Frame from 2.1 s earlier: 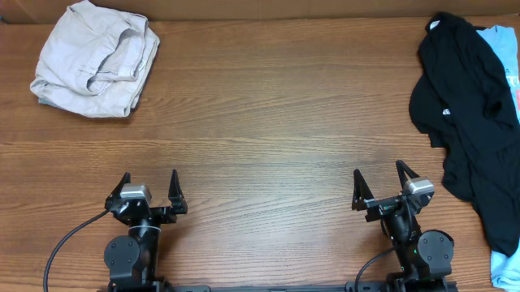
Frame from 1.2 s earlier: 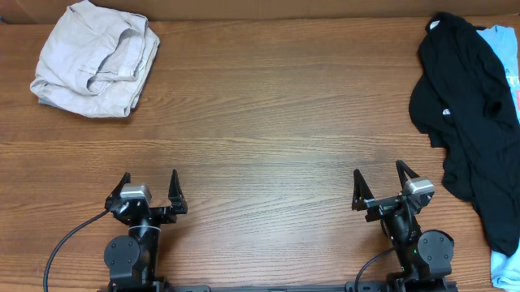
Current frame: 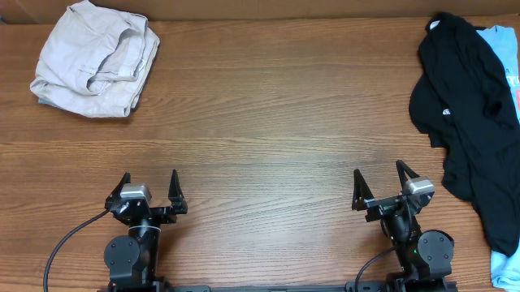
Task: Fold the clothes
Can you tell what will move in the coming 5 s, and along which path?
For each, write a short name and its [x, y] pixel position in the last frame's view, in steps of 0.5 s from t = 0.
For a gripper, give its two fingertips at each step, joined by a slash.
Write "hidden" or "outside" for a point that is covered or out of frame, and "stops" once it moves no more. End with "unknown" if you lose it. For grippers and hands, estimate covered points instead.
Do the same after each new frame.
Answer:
black t-shirt: [478, 128] [478, 128] [478, 128] [478, 128] [478, 128] [478, 128] [478, 128] [478, 128] [478, 127] [468, 124] [440, 119]
robot's left gripper: [130, 174]/[174, 171] [131, 171]/[175, 169] [124, 166]/[171, 165] [109, 141]/[160, 139] [105, 97]/[155, 92] [136, 109]/[176, 103] [144, 106]/[183, 100] [144, 102]/[182, 96] [143, 96]/[181, 90] [128, 60]/[171, 55] [116, 56]/[161, 51]
robot's right gripper: [357, 170]/[398, 162] [359, 168]/[400, 160] [368, 164]/[413, 155] [379, 133]/[428, 127] [365, 71]/[412, 71] [377, 55]/[417, 66] [495, 66]/outside [498, 106]/[516, 120] [497, 108]/[497, 109] [515, 68]/[515, 68] [387, 65]/[387, 65]

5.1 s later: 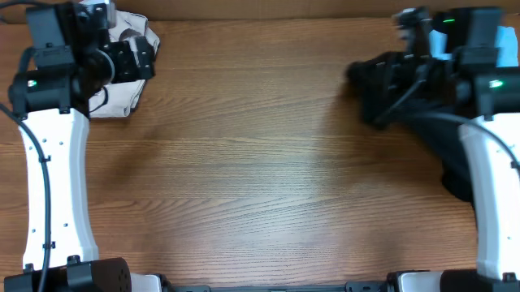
black t-shirt: [435, 118] [345, 167] [318, 182] [320, 186] [320, 186] [320, 186] [320, 186] [320, 186] [310, 159] [297, 131] [284, 122]
robot's left gripper: [106, 58]/[151, 51] [62, 65]/[109, 53] [56, 66]/[104, 53] [117, 100]/[160, 96] [191, 142]/[225, 152] [204, 161]/[228, 170] [214, 166]/[233, 175] [222, 171]/[226, 173] [227, 128]/[227, 128] [223, 22]/[223, 22] [210, 10]/[210, 10]
robot's right gripper: [355, 72]/[355, 72] [244, 132]/[244, 132] [212, 141]/[234, 124] [298, 100]/[334, 99] [348, 95]/[385, 102] [349, 96]/[386, 102] [349, 95]/[386, 100] [349, 95]/[386, 100] [349, 96]/[386, 101] [348, 100]/[385, 105] [316, 156]/[346, 157]

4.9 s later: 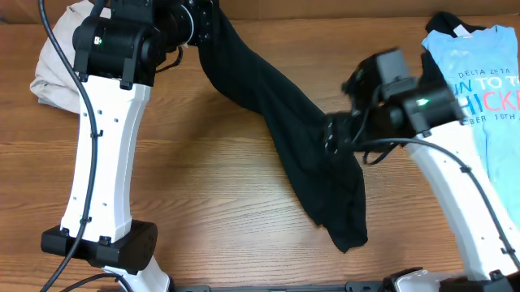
black t-shirt: [288, 123] [266, 118] [266, 118] [265, 116] [265, 116] [265, 116] [265, 116] [265, 116] [265, 117] [263, 115] [277, 103]
robot's left gripper: [215, 12]/[215, 12] [189, 7]/[189, 7] [188, 9]/[188, 9] [188, 15]/[188, 15] [188, 17]/[188, 17] [188, 15]/[188, 15] [187, 14]/[187, 14] [187, 15]/[187, 15] [184, 18]/[184, 18] [182, 14]/[182, 14] outside
robot's right gripper: [321, 142]/[352, 143] [309, 188]/[338, 192] [278, 204]/[303, 198] [281, 212]/[308, 203] [297, 210]/[305, 208] [313, 192]/[313, 192] [286, 205]/[305, 196] [284, 220]/[305, 209] [296, 211]/[299, 210] [306, 201]/[306, 201] [409, 92]/[409, 92]

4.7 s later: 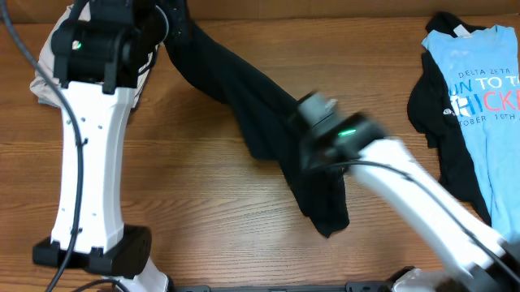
black t-shirt: [262, 113] [287, 97] [254, 130] [270, 167] [281, 142] [284, 118] [284, 120] [284, 125] [284, 130] stops
robot's left gripper: [173, 10]/[173, 10] outside outside outside outside outside [183, 56]/[183, 56] [189, 79]/[190, 79] [174, 102]/[213, 104] [149, 75]/[193, 69] [157, 108]/[208, 105]
robot's right gripper: [322, 153]/[322, 153] [464, 77]/[464, 77] outside outside [454, 47]/[454, 47] [402, 30]/[402, 30] [404, 54]/[404, 54] [401, 81]/[403, 81] [383, 91]/[414, 95] [405, 65]/[445, 74] [422, 92]/[467, 115]

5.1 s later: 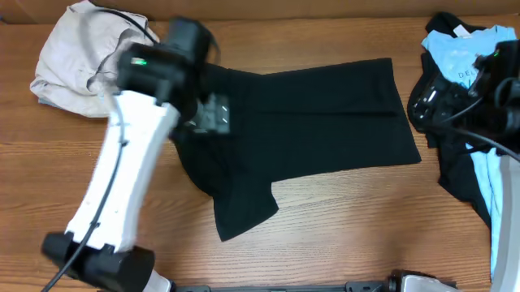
black t-shirt: [284, 131] [284, 131] [284, 131] [284, 131] [284, 129] [284, 127] [286, 127] [289, 126] [290, 122] [288, 112] [286, 112]
robot's left gripper: [170, 125]/[218, 124] [221, 201]/[260, 212] [232, 226]/[264, 237] [244, 235]/[245, 235] [233, 210]/[233, 210] [234, 205]/[234, 205] [233, 203]/[233, 203] [206, 184]/[206, 184] [201, 145]/[201, 145] [201, 97]/[201, 97] [201, 67]/[225, 67]
robot's right gripper: [417, 100]/[460, 124] [406, 108]/[445, 131] [406, 108]/[446, 130] [408, 109]/[443, 128] [399, 123]/[419, 135] [391, 147]/[409, 159] [409, 158]/[414, 163] [410, 183]/[410, 184] [414, 164]/[414, 164] [416, 128]/[416, 128] [388, 115]/[401, 123]

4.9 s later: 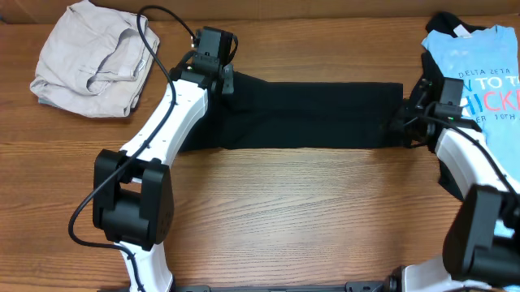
black t-shirt: [286, 112] [286, 112] [286, 112] [286, 112] [287, 113] [297, 113] [287, 113] [274, 113] stops
robot's left gripper: [207, 74]/[215, 74] [182, 64]/[222, 62] [170, 78]/[213, 78] [169, 79]/[212, 78] [168, 81]/[211, 81] [147, 83]/[190, 79] [133, 86]/[176, 80] [133, 85]/[176, 79] [135, 83]/[178, 77] [177, 93]/[211, 100] [191, 88]/[222, 100]
robot's right gripper: [392, 114]/[402, 120] [388, 117]/[419, 135] [378, 129]/[408, 140] [379, 118]/[407, 126] [386, 120]/[394, 123] [411, 119]/[416, 122] [373, 107]/[379, 108] [323, 108]/[329, 108] [283, 114]/[308, 111] [348, 97]/[378, 106] [355, 98]/[386, 107]

